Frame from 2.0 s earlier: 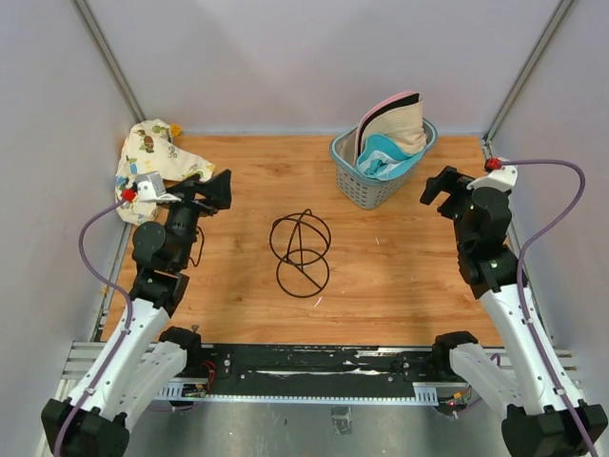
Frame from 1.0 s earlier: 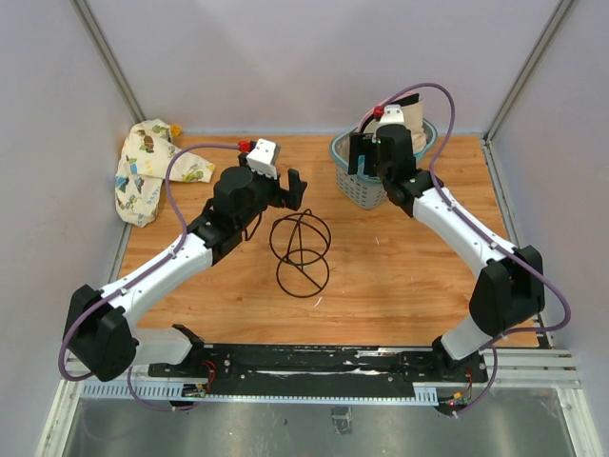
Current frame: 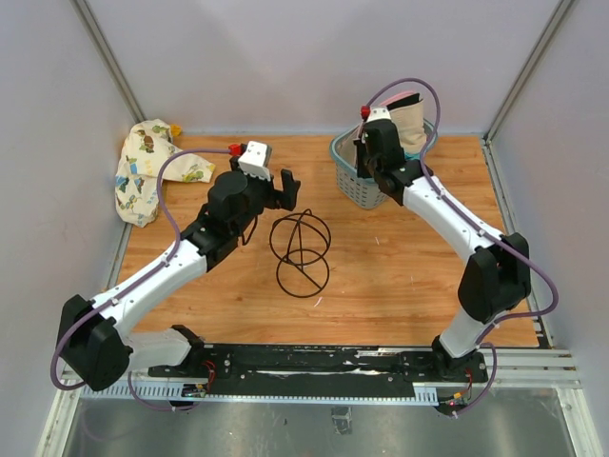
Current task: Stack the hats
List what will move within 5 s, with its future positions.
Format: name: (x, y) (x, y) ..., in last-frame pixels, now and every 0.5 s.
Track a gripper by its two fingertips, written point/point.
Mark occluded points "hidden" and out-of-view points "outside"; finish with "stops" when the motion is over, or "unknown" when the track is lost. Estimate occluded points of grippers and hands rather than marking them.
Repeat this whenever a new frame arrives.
turquoise bucket hat: (386, 159) (382, 157) (376, 154) (373, 151) (339, 158) (281, 174) (264, 161) (271, 169) (276, 178) (274, 183) (273, 186)
beige bucket hat: (394, 134) (385, 136) (370, 141) (371, 146) (375, 150) stops
grey-blue plastic basket: (382, 165) (376, 168) (369, 171) stops
black hat: (389, 129) (380, 130) (367, 135) (369, 139) (372, 143) stops
pink hat: (385, 125) (376, 126) (364, 131) (366, 135) (369, 139) stops
robot's left gripper: (266, 171)/(299, 180) (255, 176)/(289, 180) (254, 174)/(288, 179) (256, 176)/(290, 182) (248, 175)/(282, 178) (227, 178)/(260, 184) (246, 195)/(277, 205) (259, 199)/(293, 206) (249, 194)/(280, 196) (255, 190)/(258, 190) (244, 189)/(245, 189)
robot's right gripper: (362, 162)/(363, 162) (363, 145)/(363, 145) (371, 131)/(371, 131) (375, 121)/(376, 121) (348, 122)/(348, 121) (273, 145)/(274, 145) (261, 127)/(262, 126) (266, 140)/(267, 139) (277, 150)/(278, 149) (288, 159)/(288, 158) (295, 168)/(296, 168)

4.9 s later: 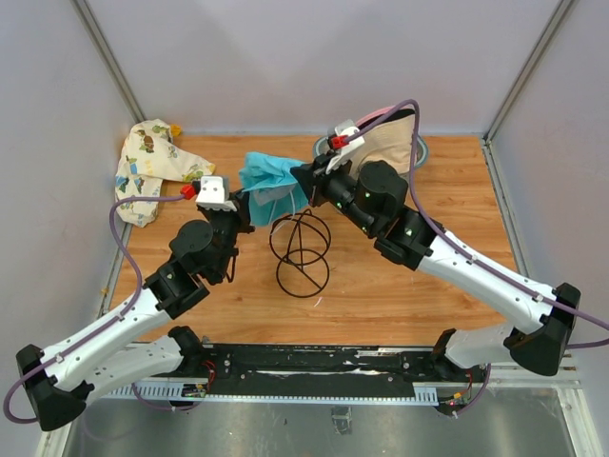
turquoise bucket hat: (272, 187) (276, 186) (280, 190) (283, 195) (300, 213) (305, 222) (311, 227) (312, 234) (309, 250) (314, 267) (310, 271)
robot's left gripper: (244, 189)/(245, 189) (252, 193)/(253, 193) (262, 212)/(263, 212) (266, 218)/(266, 218) (269, 220)/(270, 220) (261, 234)/(261, 234) (265, 241)/(269, 243) (270, 245)/(278, 252) (278, 250)/(288, 257) (277, 249)/(287, 255) (280, 242)/(289, 249)
robot's right gripper: (294, 167)/(295, 167) (313, 172)/(314, 171) (325, 194)/(325, 193) (322, 185)/(322, 184) (335, 198)/(335, 198) (350, 217)/(351, 216) (350, 222)/(351, 222) (347, 240)/(347, 239) (336, 262)/(336, 262) (347, 273)/(347, 272) (345, 278)/(345, 277)

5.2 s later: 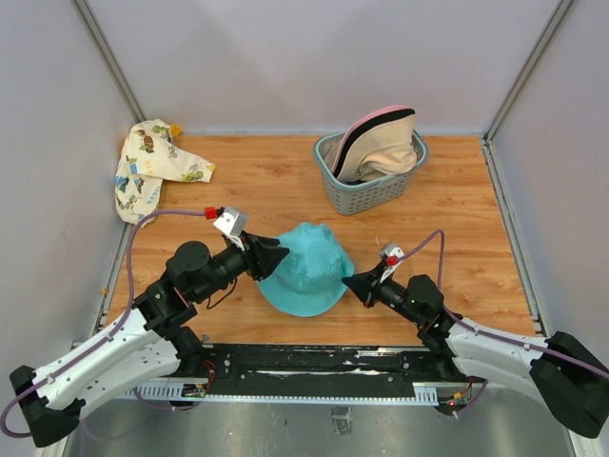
turquoise bucket hat: (306, 270) (311, 269) (311, 269) (310, 269) (310, 269) (310, 269) (309, 267) (306, 263) (305, 261) (299, 253) (290, 241)
robot's left gripper: (279, 241)/(288, 247) (270, 237)/(279, 243) (269, 238)/(280, 243) (269, 236)/(279, 241) (267, 230)/(278, 234) (266, 228)/(277, 232) (266, 227)/(277, 231) (262, 225)/(273, 228) (258, 223)/(270, 226) (254, 221)/(269, 224) (246, 218)/(262, 220)
robot's right gripper: (343, 277)/(344, 277) (342, 277)/(353, 266) (349, 278)/(365, 265) (361, 280)/(377, 270) (365, 296)/(370, 293) (343, 303)/(344, 302) (318, 307)/(318, 307) (316, 302)/(316, 302) (324, 302)/(325, 301) (318, 290)/(318, 289) (306, 277)/(307, 277)

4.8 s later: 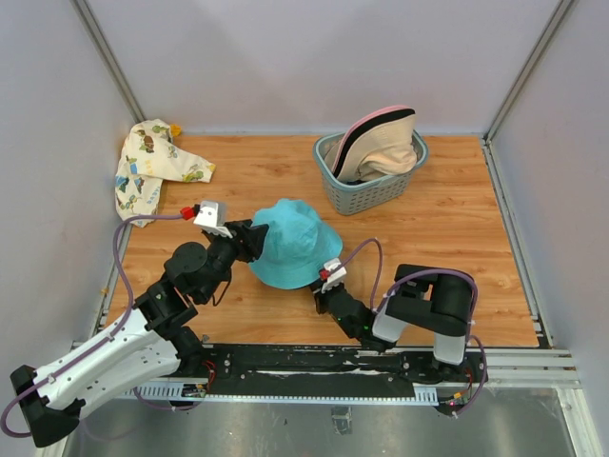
turquoise bucket hat: (293, 245) (287, 237) stops
robot's left gripper: (251, 220)/(266, 222) (244, 218)/(261, 220) (239, 209)/(261, 211) (243, 205)/(273, 213) (261, 179)/(293, 188) (314, 122)/(343, 134) (338, 125)/(358, 136) (344, 124)/(364, 135) (345, 127)/(365, 136) (344, 124)/(364, 133) (343, 122)/(363, 129)
robot's right gripper: (310, 283)/(311, 283) (304, 272)/(305, 272) (311, 292)/(326, 283) (347, 260)/(380, 256) (378, 200)/(415, 205) (396, 167)/(429, 175) (385, 163)/(413, 169) (384, 160)/(410, 166) (393, 161)/(401, 163) (398, 160)/(400, 160) (404, 146)/(405, 147)

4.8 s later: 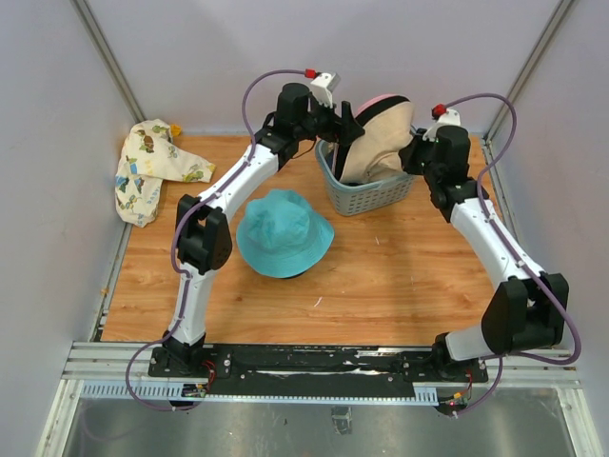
beige bucket hat: (382, 145) (388, 140) (393, 136) (396, 135) (399, 134) (410, 129) (428, 122) (434, 119) (419, 124) (374, 152) (333, 167)
robot's left gripper: (343, 122)/(363, 130) (344, 122)/(363, 129) (349, 132)/(356, 135) (353, 133)/(353, 133) (346, 132)/(346, 132) (345, 131)/(345, 131) (340, 131)/(341, 131) (348, 130)/(349, 131) (344, 138)/(357, 143) (330, 133)/(349, 140) (289, 140)/(313, 143)
robot's right gripper: (402, 151)/(404, 152) (407, 143)/(409, 143) (414, 136)/(415, 136) (416, 135)/(418, 136) (421, 124)/(423, 124) (429, 116)/(431, 117) (456, 106)/(458, 106) (461, 99)/(463, 99) (445, 108)/(447, 108) (398, 134)/(400, 134) (353, 148)/(355, 147)

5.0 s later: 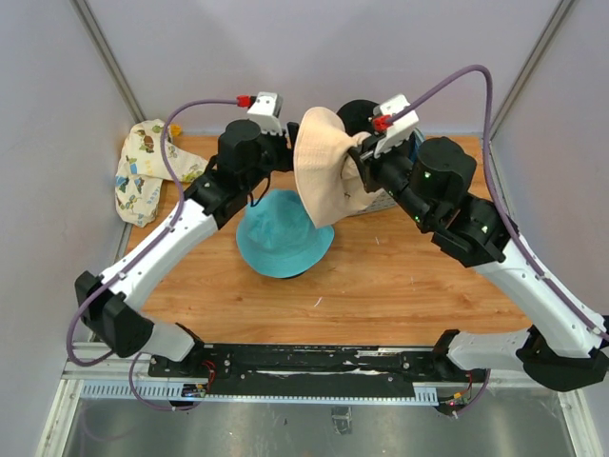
beige bucket hat: (331, 168) (310, 180) (291, 194) (283, 198) (279, 210) (277, 217) stops
robot's left gripper: (286, 140)/(310, 144) (250, 163)/(274, 163) (233, 184)/(260, 184) (219, 209)/(246, 206) (203, 233)/(229, 227) (200, 243)/(225, 235) (197, 242)/(220, 231) (210, 245)/(230, 232) (220, 247)/(234, 232) (229, 246)/(235, 233) (234, 240)/(235, 232)
robot's right gripper: (351, 148)/(353, 147) (315, 154)/(317, 152) (295, 162)/(297, 160) (283, 165)/(284, 164) (262, 187)/(263, 185) (260, 200)/(261, 199) (252, 209)/(253, 207) (248, 214)/(253, 206) stops

